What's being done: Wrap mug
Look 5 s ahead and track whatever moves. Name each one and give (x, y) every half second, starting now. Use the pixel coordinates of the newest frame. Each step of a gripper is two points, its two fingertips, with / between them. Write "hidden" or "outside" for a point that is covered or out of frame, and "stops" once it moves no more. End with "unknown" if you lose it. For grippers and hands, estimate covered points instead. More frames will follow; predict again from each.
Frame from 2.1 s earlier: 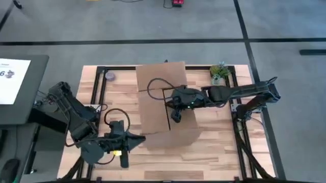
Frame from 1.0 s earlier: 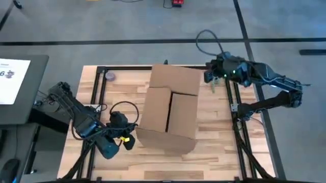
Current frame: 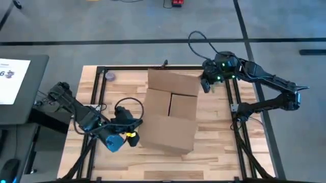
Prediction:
brown cardboard box: (170, 112) (169, 112) (168, 113) (167, 113) (167, 113) (168, 114) (168, 114) (168, 114) (166, 98) (163, 85) (165, 79)
left gripper: (142, 120)/(143, 121) (144, 106)/(144, 108) (146, 92)/(146, 94) (148, 78)/(148, 80) (137, 104)/(137, 106) (146, 118)/(146, 120) (146, 116)/(146, 117) (141, 114)/(141, 116) (136, 118)/(136, 119) (136, 114)/(136, 115) (132, 106)/(132, 107)
right gripper: (199, 77)/(200, 78) (194, 93)/(194, 95) (188, 110)/(188, 111) (182, 127)/(183, 128) (180, 125)/(181, 127) (178, 126)/(178, 128) (166, 117)/(167, 119) (158, 112)/(159, 113) (157, 93)/(158, 95) (155, 76)/(155, 78) (156, 70)/(157, 71)

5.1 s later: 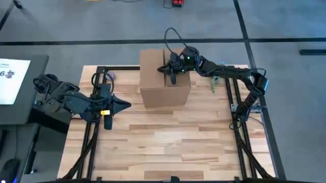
left gripper: (131, 104)/(131, 106) (132, 103)/(132, 105) (133, 102)/(133, 103) (143, 94)/(143, 95) (148, 89)/(148, 90) (149, 87)/(149, 89) (151, 87)/(151, 88) (151, 85)/(151, 86) (139, 72)/(139, 73) (119, 63)/(119, 64) (108, 61)/(108, 63)

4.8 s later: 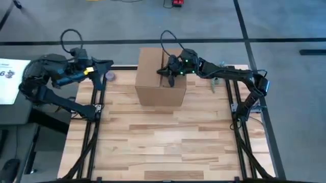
left gripper: (114, 62)/(114, 63) (99, 61)/(99, 63) (105, 76)/(106, 77) (113, 86)/(113, 87) (122, 93)/(122, 94) (126, 96)/(126, 97) stops
right gripper: (156, 71)/(157, 73) (156, 71)/(156, 72) (156, 71)/(156, 73) (165, 69)/(166, 70) (185, 79)/(185, 81) (195, 88)/(196, 89) (199, 89)/(199, 90) (202, 91)/(202, 92) (204, 96)/(204, 97) (204, 99)/(205, 101) (204, 97)/(204, 98)

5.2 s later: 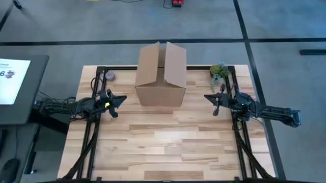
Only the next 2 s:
left gripper: (127, 96)/(127, 97) (128, 102)/(128, 103) (128, 106)/(128, 107) stops

